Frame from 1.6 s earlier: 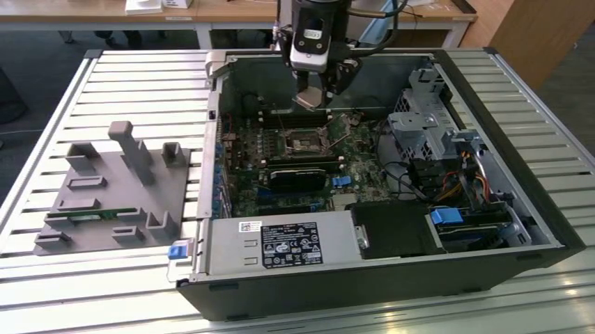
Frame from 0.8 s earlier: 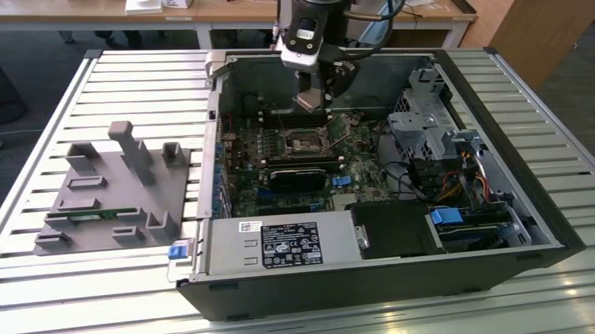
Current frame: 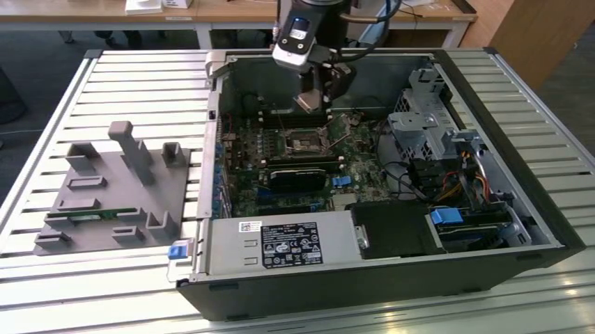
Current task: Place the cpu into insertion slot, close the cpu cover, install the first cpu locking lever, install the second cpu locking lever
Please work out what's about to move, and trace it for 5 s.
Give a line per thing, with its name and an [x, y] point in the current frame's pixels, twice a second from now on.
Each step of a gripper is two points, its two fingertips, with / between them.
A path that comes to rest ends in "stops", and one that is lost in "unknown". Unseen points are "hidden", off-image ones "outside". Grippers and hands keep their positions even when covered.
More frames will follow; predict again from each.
gripper: [323, 115]/[308, 100] [323, 116]/[309, 100] [322, 116]/[310, 100] [322, 117]/[311, 100] [322, 118]/[311, 101] [321, 120]/[312, 103] [320, 122]/[313, 105] [320, 124]/[313, 106] stops

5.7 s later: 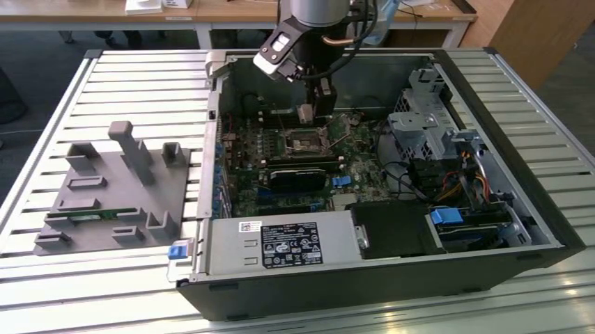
silver cpu chip: [307, 113] [307, 115] [307, 116] [307, 118] [306, 119] [306, 120] [306, 122] stops
gripper: [318, 129]/[313, 112] [318, 131]/[313, 113] [318, 132]/[313, 114] [317, 133]/[313, 116] [317, 135]/[313, 117] [317, 136]/[312, 119] [317, 137]/[312, 120] stops

